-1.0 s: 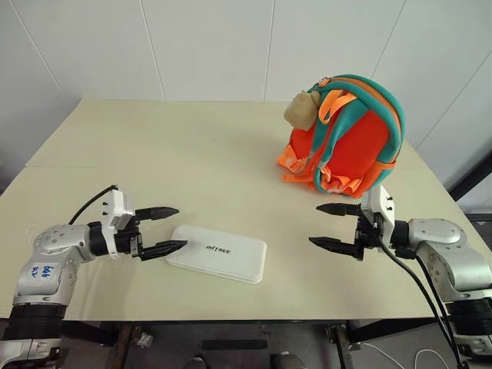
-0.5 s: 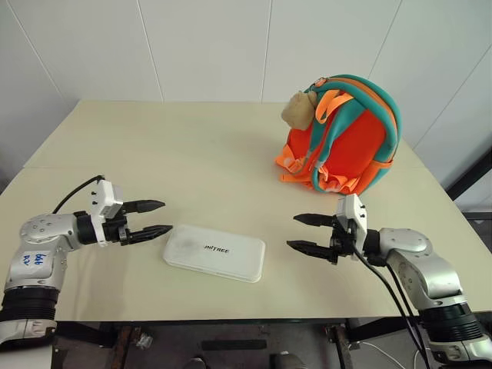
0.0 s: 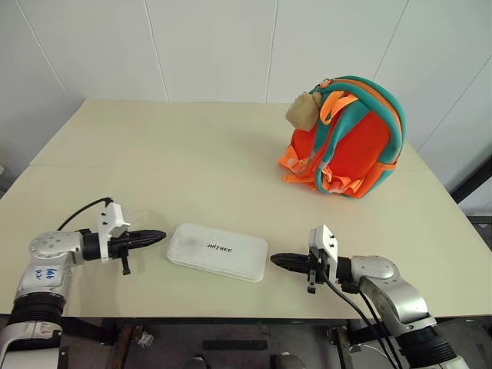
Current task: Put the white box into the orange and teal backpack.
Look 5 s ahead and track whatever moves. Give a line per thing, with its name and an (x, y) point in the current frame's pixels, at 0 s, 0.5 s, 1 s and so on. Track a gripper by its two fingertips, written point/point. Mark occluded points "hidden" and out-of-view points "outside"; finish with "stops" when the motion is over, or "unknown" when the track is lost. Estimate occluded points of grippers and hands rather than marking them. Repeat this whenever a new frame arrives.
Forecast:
white box: (217, 253) (232, 248) (244, 244) (244, 244) (244, 245) (244, 245) (241, 246) (241, 247) (207, 220) (202, 226) (187, 222)
orange and teal backpack: (346, 137) (346, 137) (346, 137) (346, 137) (346, 137) (346, 137) (346, 137) (346, 137) (346, 137) (340, 134) (305, 144)
beige plush zipper charm: (301, 111) (301, 111) (301, 111) (301, 111) (301, 111) (301, 111) (301, 111) (301, 111) (301, 111) (295, 110) (253, 128)
left gripper: (166, 234)/(166, 235) (183, 236)/(183, 238) (197, 238)/(197, 241) (196, 235)/(196, 244) (175, 224)/(185, 237) (199, 240)/(207, 241) (210, 246)/(217, 246) (217, 250)/(223, 250) (192, 229)/(196, 228) (190, 236)/(193, 235) (177, 234)/(180, 232)
right gripper: (271, 258)/(271, 260) (283, 249)/(283, 252) (292, 245)/(292, 247) (298, 228)/(291, 247) (309, 228)/(305, 254) (291, 241)/(284, 267) (288, 234)/(279, 260) (288, 229)/(278, 254) (344, 152)/(320, 168) (311, 146)/(295, 151) (273, 147)/(264, 146)

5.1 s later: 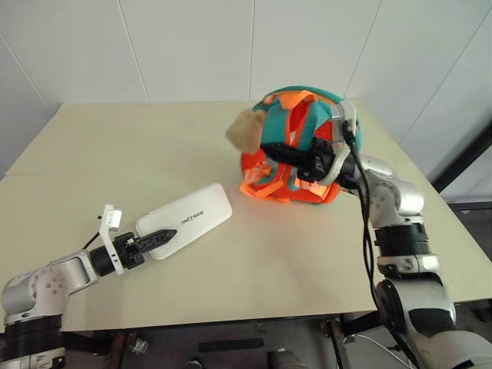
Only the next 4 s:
white box: (184, 221) (168, 214) (174, 205) (224, 198) (265, 186) hidden hidden hidden hidden
orange and teal backpack: (300, 146) (277, 180) (286, 193) (290, 197) (287, 196) (286, 197) (287, 195) (285, 194) (276, 193)
beige plush zipper charm: (246, 131) (232, 185) (242, 204) (233, 210) (225, 205) (220, 205) (226, 198) (235, 189) (181, 169)
left gripper: (175, 233)/(178, 231) (155, 229)/(158, 228) (158, 223)/(161, 222) (201, 210)/(204, 212) (249, 191)/(249, 197) (246, 186)/(246, 203) (202, 191)/(202, 221) (222, 178)/(221, 203) (166, 160)/(168, 174)
right gripper: (268, 148)/(260, 146) (271, 201)/(266, 201) (274, 223)/(270, 224) (269, 229)/(266, 230) (266, 229)/(263, 230) stops

